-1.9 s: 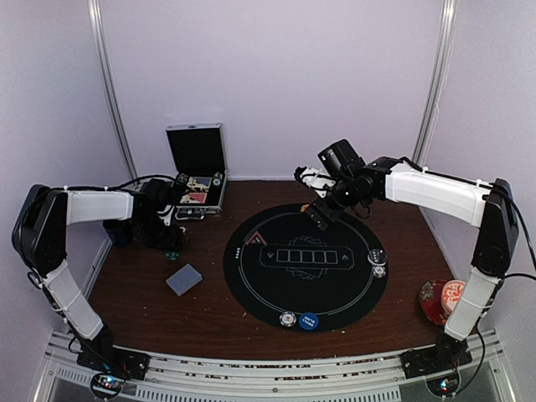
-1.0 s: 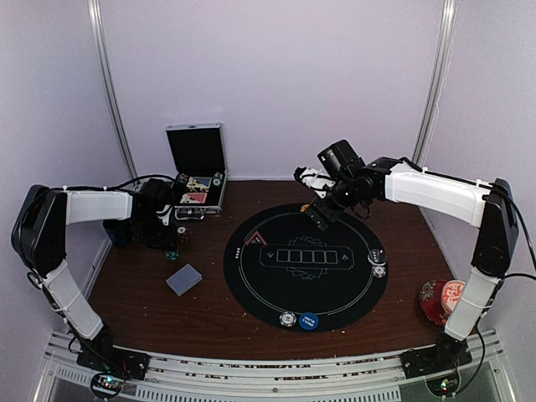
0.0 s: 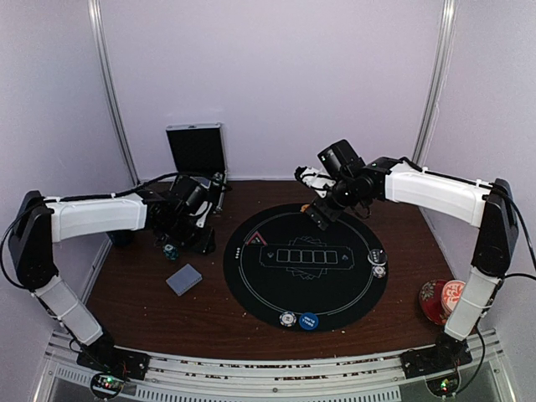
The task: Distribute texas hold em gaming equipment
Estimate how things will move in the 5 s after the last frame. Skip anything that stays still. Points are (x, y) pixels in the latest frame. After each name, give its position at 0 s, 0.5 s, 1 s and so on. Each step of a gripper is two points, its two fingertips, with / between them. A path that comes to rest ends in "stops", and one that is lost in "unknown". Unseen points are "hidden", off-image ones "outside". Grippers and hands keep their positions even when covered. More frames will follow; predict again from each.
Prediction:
left gripper: (198, 250)/(209, 253) (223, 276)/(235, 274) (249, 302)/(260, 295) (265, 320)/(276, 309) (265, 323)/(277, 312) (265, 325)/(277, 314) (265, 326)/(278, 315) (250, 311)/(267, 301) (216, 272)/(232, 276) (178, 254)/(196, 255) (163, 246)/(182, 248)
right gripper: (307, 211)/(322, 229) (310, 208)/(325, 226) (314, 205)/(328, 224) stops

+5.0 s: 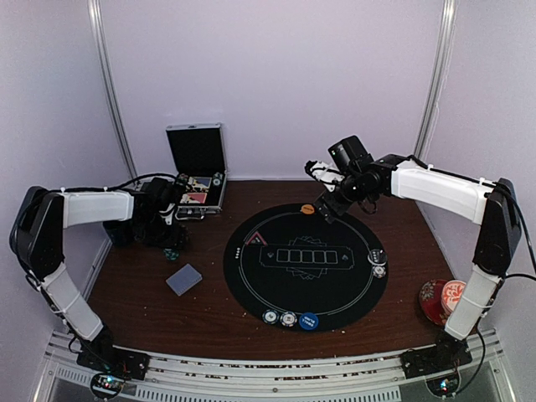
green poker chip: (171, 250) (171, 250) (171, 250) (171, 249) hidden hidden hidden hidden (318, 288) stops
left gripper: (162, 246)/(183, 248) (161, 250)/(181, 251) (164, 250)/(178, 250) (164, 248)/(177, 249) (168, 242)/(181, 244) (239, 258)/(251, 256) (304, 288)/(315, 281) (311, 286)/(324, 276) (303, 273)/(318, 259) (209, 216)/(226, 203) (163, 220)/(170, 201)
right gripper: (316, 203)/(330, 223) (313, 206)/(329, 224) (313, 207)/(328, 225) (313, 207)/(328, 225) (317, 205)/(331, 223) (350, 182)/(360, 199) (366, 173)/(375, 191) (367, 173)/(376, 192) (365, 174)/(375, 193) (352, 205)/(368, 220) (331, 252)/(344, 265)

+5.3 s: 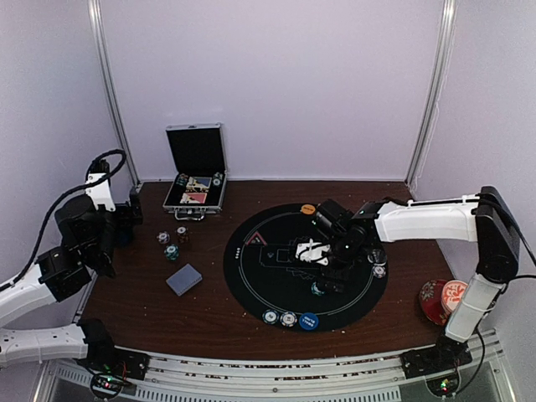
green poker chip: (318, 288) (318, 288) (318, 288) (318, 288) (319, 287) (335, 285) (362, 283) (374, 282) stops
left gripper: (134, 223)/(137, 199) (154, 223)/(156, 196) (155, 225)/(156, 198) (154, 227)/(155, 200) stops
right gripper: (319, 281)/(330, 291) (317, 288)/(323, 300) (314, 286)/(321, 299) (314, 285)/(320, 296) (315, 283)/(321, 292) (331, 280)/(338, 290) (359, 279)/(364, 288) (371, 277)/(377, 287) (374, 277)/(381, 287) stops

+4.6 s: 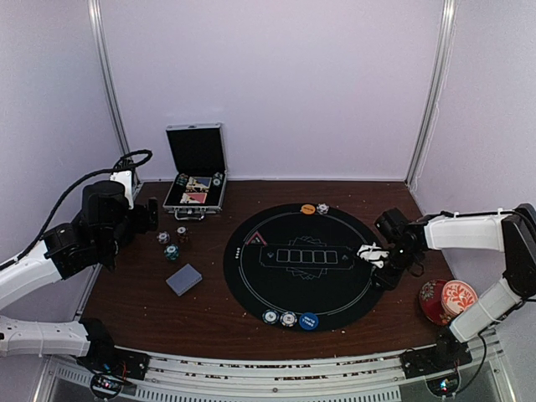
left gripper: (153, 229)/(153, 200) (153, 229)/(153, 200) (154, 230)/(155, 201) (154, 230)/(155, 201) (154, 230)/(155, 201) (158, 236)/(166, 217) (163, 243)/(179, 238) (167, 246)/(189, 250) (165, 247)/(186, 250) (163, 249)/(183, 250) (161, 251)/(179, 253)
right gripper: (374, 276)/(381, 286) (374, 275)/(383, 286) (374, 273)/(384, 286) (374, 275)/(383, 287) (374, 274)/(382, 287) (361, 264)/(372, 278) (344, 251)/(358, 265) (333, 247)/(349, 262) stops

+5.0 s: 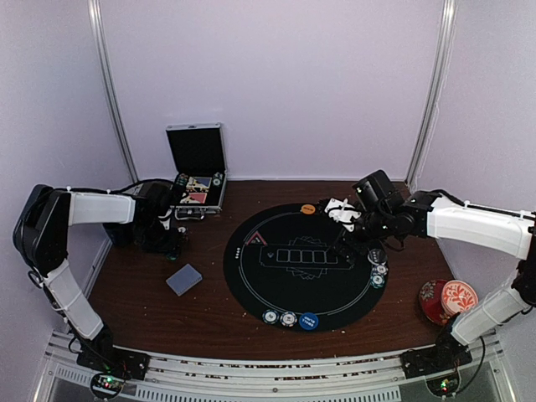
green poker chip: (171, 251) (171, 251) (171, 251) (171, 251) (171, 251) hidden hidden hidden hidden (282, 266) (282, 266)
left gripper: (161, 251)/(179, 253) (162, 252)/(178, 254) (164, 252)/(178, 253) (164, 252)/(178, 253) (164, 251)/(177, 251) (163, 246)/(176, 247) (210, 242)/(222, 245) (263, 264)/(274, 263) (276, 272)/(292, 275) (253, 242)/(270, 247) (190, 226)/(208, 230)
right gripper: (330, 249)/(348, 264) (329, 249)/(348, 265) (328, 249)/(347, 265) (328, 250)/(347, 265) (328, 250)/(347, 265) (328, 249)/(347, 265) (343, 234)/(359, 251) (355, 219)/(369, 238) (358, 215)/(371, 234) (332, 232)/(349, 249) (287, 251)/(304, 264)

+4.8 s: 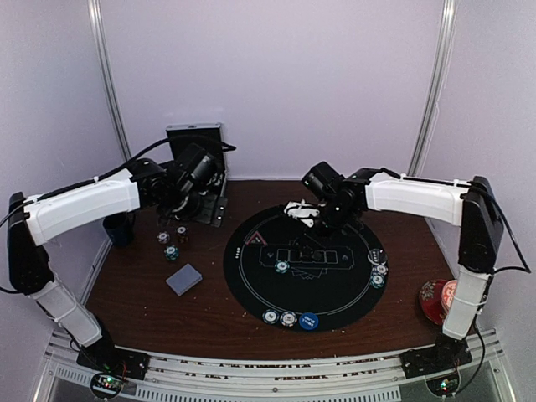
green poker chip: (282, 266) (282, 266) (282, 266) (282, 266) (282, 266) (290, 255) (306, 237) (332, 214) stops
left gripper: (199, 221)/(218, 226) (172, 235)/(190, 238) (165, 239)/(182, 241) stops
right gripper: (295, 246)/(313, 259) (272, 260)/(286, 273) (269, 263)/(279, 276) (273, 263)/(281, 274) (276, 262)/(283, 271) (285, 251)/(293, 260) (302, 233)/(311, 240) (327, 210)/(337, 217) (329, 205)/(339, 211) (331, 208)/(341, 214) (330, 209)/(340, 216)

